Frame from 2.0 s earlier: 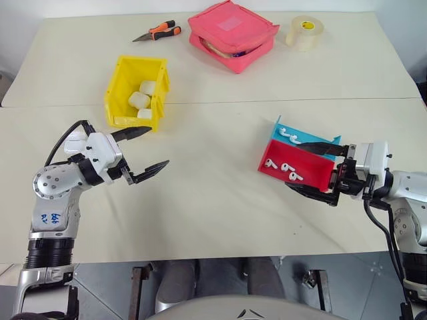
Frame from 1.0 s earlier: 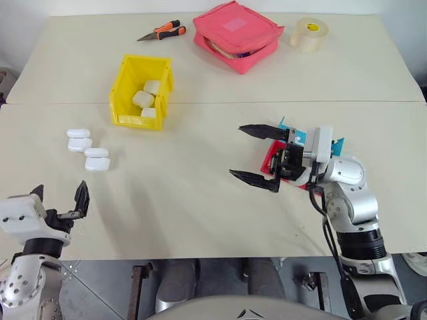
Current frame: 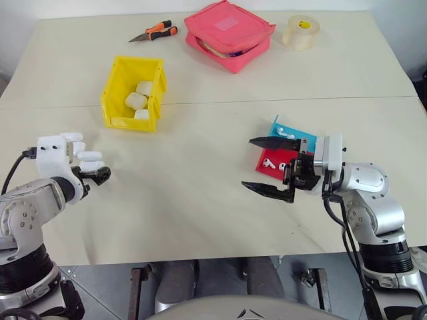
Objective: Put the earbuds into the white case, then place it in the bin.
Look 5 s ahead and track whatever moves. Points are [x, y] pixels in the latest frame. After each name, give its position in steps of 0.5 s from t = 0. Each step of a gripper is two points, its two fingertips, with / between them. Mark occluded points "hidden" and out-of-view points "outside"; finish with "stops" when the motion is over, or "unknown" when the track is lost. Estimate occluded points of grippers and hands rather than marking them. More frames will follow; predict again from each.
white earbud charging case: [91, 163] [92, 163] [95, 160] [118, 149] [184, 153] [250, 158] [246, 161] [242, 161] stops
left gripper: [72, 167]/[109, 171] [76, 165]/[110, 167] [82, 162]/[111, 164] [109, 149]/[137, 156] [177, 148]/[199, 167] [244, 148]/[262, 179] [240, 152]/[257, 181] [236, 152]/[254, 180] stops
right gripper: [249, 141]/[241, 183] [248, 138]/[239, 179] [248, 135]/[239, 177] [267, 132]/[254, 172] [311, 152]/[291, 186] [354, 173]/[328, 201] [319, 168]/[302, 193] [305, 172]/[296, 189] [297, 175]/[293, 188] [300, 171]/[296, 182] [299, 172]/[295, 184]

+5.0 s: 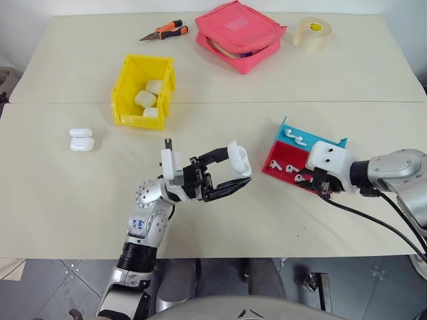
white earbud charging case: [240, 159] [240, 161] [238, 162] [240, 157] [241, 153] [242, 151] [244, 148] [245, 145] stops
white earbud: [301, 179] [300, 179] [300, 169] [264, 131] [252, 132] [248, 135] [250, 136] [252, 133] [255, 134] [255, 134] [251, 129]
left gripper: [234, 151]/[252, 178] [234, 152]/[252, 180] [233, 153]/[249, 181] [236, 148]/[250, 177] [237, 145]/[251, 173] [238, 143]/[253, 171] [239, 142]/[255, 168] [240, 139]/[257, 165] stops
right gripper: [299, 172]/[295, 184] [299, 173]/[297, 182] [300, 163]/[294, 174] [266, 122]/[257, 134] [254, 124]/[245, 135] [250, 127]/[242, 137] [252, 129]/[244, 139] [254, 125]/[245, 135] [256, 125]/[248, 136] [257, 125]/[249, 136] [252, 121]/[244, 132]

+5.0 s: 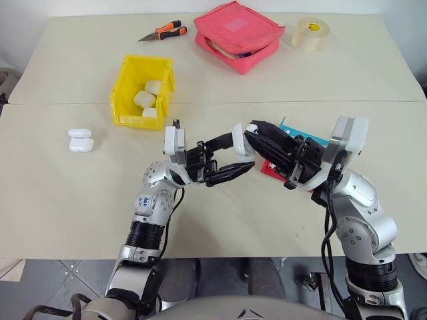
white earbud charging case: [244, 143] [246, 146] [238, 139] [228, 148] [217, 167] [219, 168] [221, 169] [222, 169] [223, 169] [227, 167] [237, 154]
white earbud: [251, 129] [253, 133] [242, 132] [233, 141] [221, 161] [223, 161] [225, 162] [226, 162] [227, 161] [231, 159] [242, 147]
white earbud: hidden [327, 149] hidden [327, 149] [325, 149] [327, 149] [328, 149] [329, 150] [326, 148] [322, 143] [303, 132]
left gripper: [238, 138]/[255, 163] [241, 141]/[257, 166] [233, 134]/[250, 159] [223, 141]/[239, 168] [212, 157]/[225, 188] [214, 158]/[228, 189] [216, 159]/[231, 190] [217, 160]/[233, 190] [218, 159]/[234, 189] [221, 157]/[238, 188] [232, 145]/[248, 175]
right gripper: [252, 121]/[244, 132] [254, 125]/[246, 136] [263, 132]/[247, 163] [316, 157]/[295, 190] [347, 172]/[329, 201] [339, 160]/[326, 183] [330, 147]/[323, 165] [325, 141]/[322, 155] [324, 141]/[322, 152] [322, 139]/[320, 147] [304, 127]/[299, 137]

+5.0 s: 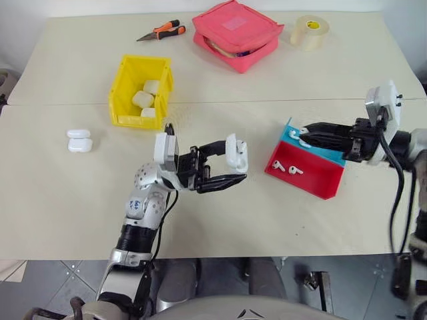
white earbud charging case: [237, 154] [236, 151] [235, 148] [234, 146] [228, 146] [231, 158] [222, 162] [167, 137] [127, 111] [137, 94] [145, 100]
white earbud: [242, 147] [241, 145] [240, 141] [238, 139] [232, 139] hidden hidden hidden hidden hidden hidden
white earbud: [303, 132] [272, 132] [249, 143] [243, 150] [233, 151] hidden hidden hidden hidden hidden hidden
left gripper: [232, 145]/[248, 175] [231, 145]/[246, 173] [230, 142]/[246, 169] [229, 141]/[244, 167] [222, 141]/[237, 166] [229, 148]/[238, 175] [221, 150]/[228, 176] [160, 131]/[179, 145] [115, 111]/[142, 115] [124, 87]/[151, 91] [125, 105]/[152, 126]
right gripper: [304, 127]/[299, 137] [274, 124]/[268, 134] [251, 137]/[245, 146] [244, 144]/[239, 153] [260, 146]/[253, 164] [241, 156]/[237, 164] [245, 162]/[241, 169] [283, 144]/[267, 168] [293, 134]/[269, 169] [289, 129]/[263, 164] [290, 144]/[270, 179]

